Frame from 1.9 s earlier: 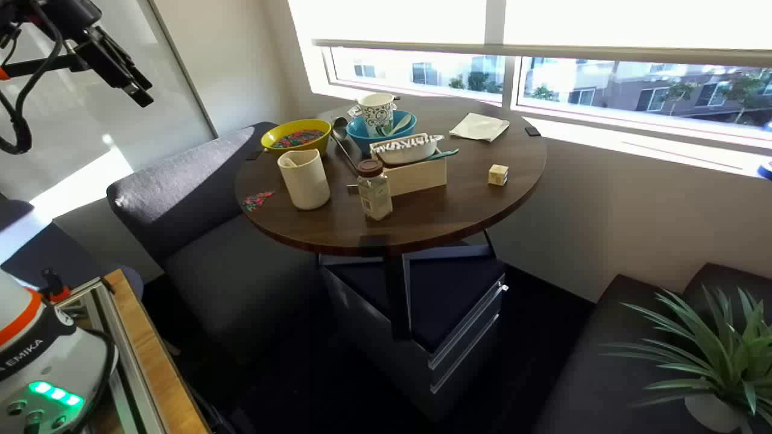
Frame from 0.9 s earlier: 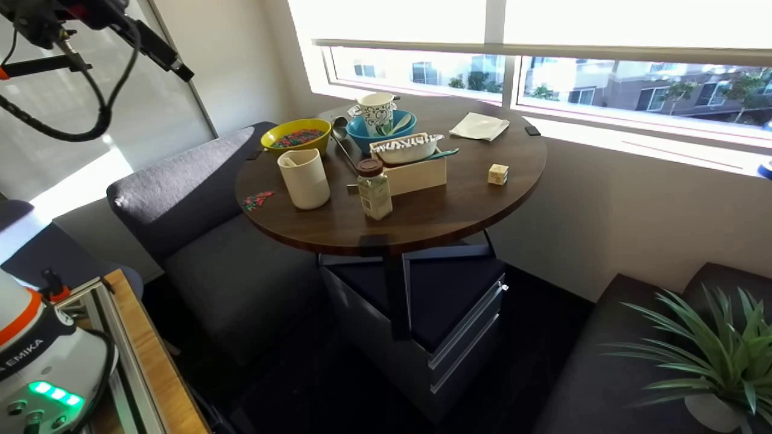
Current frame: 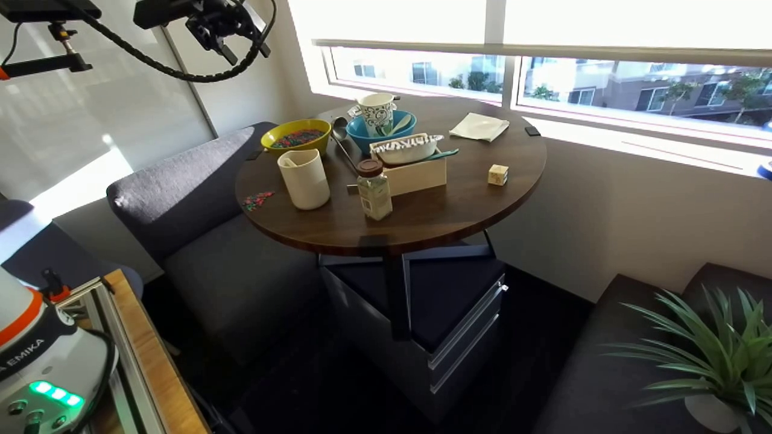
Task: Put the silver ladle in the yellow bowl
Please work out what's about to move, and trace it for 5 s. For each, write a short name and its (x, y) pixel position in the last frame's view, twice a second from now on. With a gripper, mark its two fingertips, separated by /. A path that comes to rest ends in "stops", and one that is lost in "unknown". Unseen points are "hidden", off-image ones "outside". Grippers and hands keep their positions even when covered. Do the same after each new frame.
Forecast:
gripper: (268, 55)/(237, 63) (287, 76)/(253, 87) (328, 113)/(294, 127) (336, 110)/(303, 125) (340, 111)/(306, 126) (342, 132)/(303, 143) (349, 143)/(313, 153) (361, 156)/(325, 164) (368, 158)/(341, 164) (366, 155)/(349, 159) (375, 140)/(339, 149)

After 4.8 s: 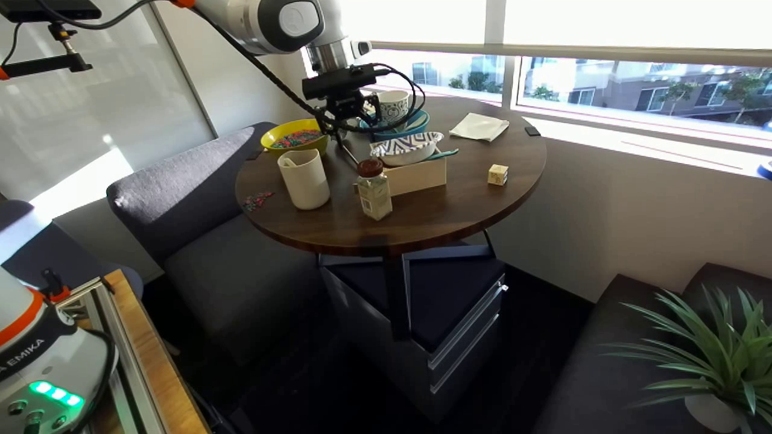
silver ladle: (347, 149) (347, 149) (347, 149) (347, 149) (348, 150) (351, 151) (358, 153) (358, 150) (354, 134) (340, 110) (315, 99)
gripper: (372, 142)/(344, 149) (373, 144)/(336, 152) (368, 140)/(332, 148) (362, 145)/(326, 153) (364, 155)/(329, 162) (376, 161)/(342, 168) (371, 165)/(356, 168) (364, 167)/(359, 168) (361, 152)/(360, 152) (354, 120)/(352, 120) (310, 106)/(308, 106)

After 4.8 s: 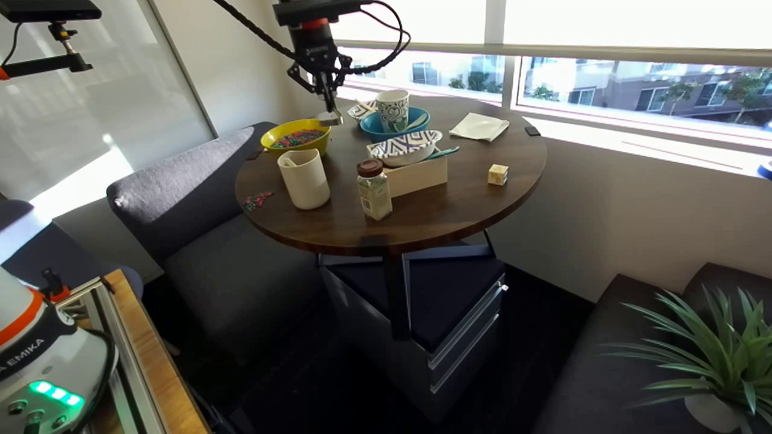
silver ladle: (326, 98) (299, 101) (271, 104) (246, 107) (251, 106) (262, 104) (266, 107) (270, 111) (277, 117) stops
gripper: (333, 112)/(332, 112) (284, 99)/(283, 99) (283, 102)/(282, 102) (253, 115)/(251, 115) (260, 109)/(258, 108) (269, 103)/(267, 103) (274, 103)/(272, 103) (275, 105)/(273, 105) (280, 112)/(278, 112) (280, 110)/(278, 110) (274, 108)/(272, 108)

